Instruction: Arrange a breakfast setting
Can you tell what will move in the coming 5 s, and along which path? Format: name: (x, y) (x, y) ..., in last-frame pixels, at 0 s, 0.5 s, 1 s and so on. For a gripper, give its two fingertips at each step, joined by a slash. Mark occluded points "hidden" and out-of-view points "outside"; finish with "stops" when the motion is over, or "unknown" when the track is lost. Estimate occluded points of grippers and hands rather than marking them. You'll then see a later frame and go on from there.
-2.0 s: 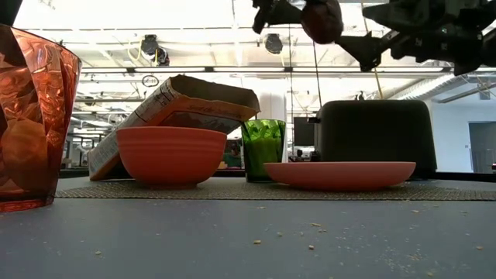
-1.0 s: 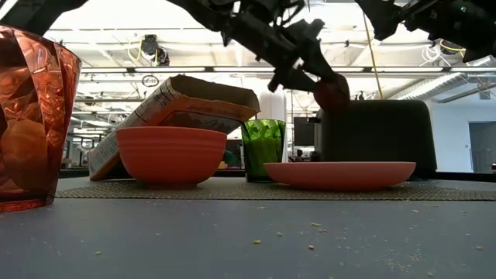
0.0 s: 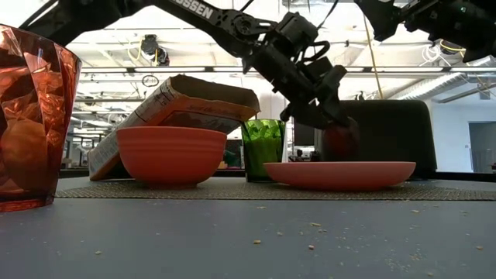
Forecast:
dark red apple: (340, 138) (338, 147) (337, 156) (338, 157) (340, 157) (343, 158) stops
robot's left gripper: (332, 130)/(346, 124) (330, 144)/(344, 140) (330, 150)/(344, 147) (330, 149)/(347, 146) (332, 147)/(348, 144) (331, 147)/(349, 143) (330, 148)/(350, 143) (330, 120)/(349, 112) (291, 57)/(304, 41) (200, 15)/outside outside

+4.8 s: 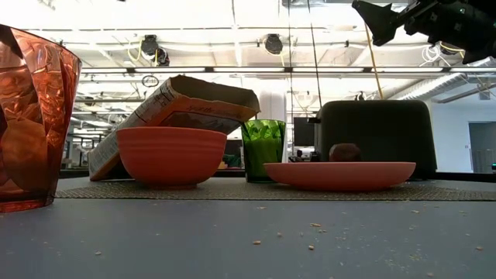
translucent orange cup: (33, 118) (33, 118) (33, 118) (33, 118) (32, 118) (33, 117) (42, 116) (51, 115) stops
gold metal spoon: (17, 128) (17, 128) (17, 128) (17, 128) (16, 128) (15, 120) (23, 79) (30, 38) (68, 24) (121, 27) (156, 31)
robot's left gripper: (121, 3)/outside (35, 17)/outside outside outside outside outside outside outside outside outside outside

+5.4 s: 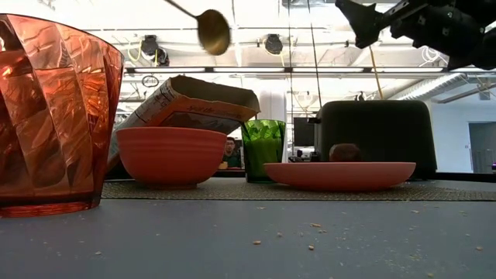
gold metal spoon: (205, 26) hidden hidden hidden hidden hidden hidden hidden hidden hidden (224, 11)
robot's right gripper: outside outside/(332, 4) outside/(318, 6) outside outside outside outside outside outside outside outside

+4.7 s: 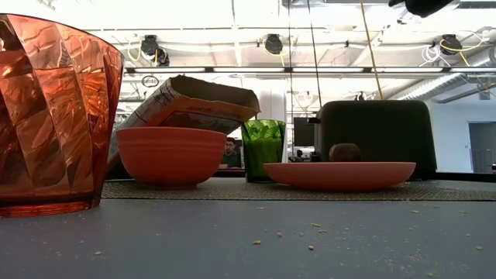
gold metal spoon: hidden (226, 12) (240, 26) (243, 26) (245, 23) (248, 21) (248, 20) (249, 20) hidden hidden hidden
robot's left gripper: outside outside (246, 1)/outside (239, 17)/(247, 5) (240, 28)/(248, 24) (253, 25)/(263, 25) (256, 25)/(260, 25) (258, 25)/(260, 25) (257, 25)/(258, 25) (255, 21)/(256, 21) (204, 6)/(205, 4)

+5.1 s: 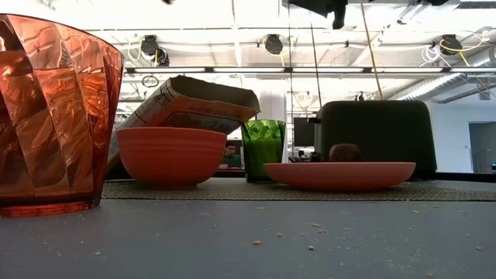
robot's left gripper: (177, 6)/(179, 4) outside outside outside (4, 190)/(9, 188) (30, 191)/(35, 190) (29, 192)/(45, 189) (8, 191)/(30, 187) (26, 131)/(43, 122) (112, 56)/(109, 41) (133, 13)/(128, 5)

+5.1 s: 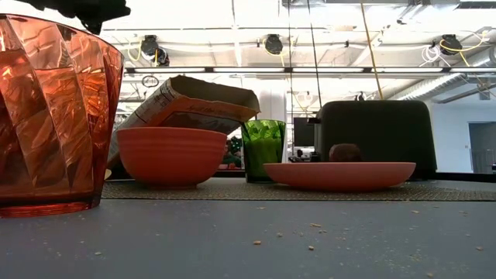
robot's left gripper: (133, 13)/(128, 6) (115, 28)/(110, 22) (119, 63)/(114, 57) (125, 71)/(120, 66) (125, 71)/(121, 67) (125, 72)/(121, 67) (125, 72)/(121, 67) (125, 72)/(121, 68) (125, 70)/(121, 66) stops
robot's right gripper: outside outside outside outside outside/(375, 3) (394, 6)/(382, 22) (391, 32)/(382, 44) (389, 37)/(380, 48) (388, 71)/(379, 75) (387, 67)/(379, 72) (387, 67)/(379, 71)

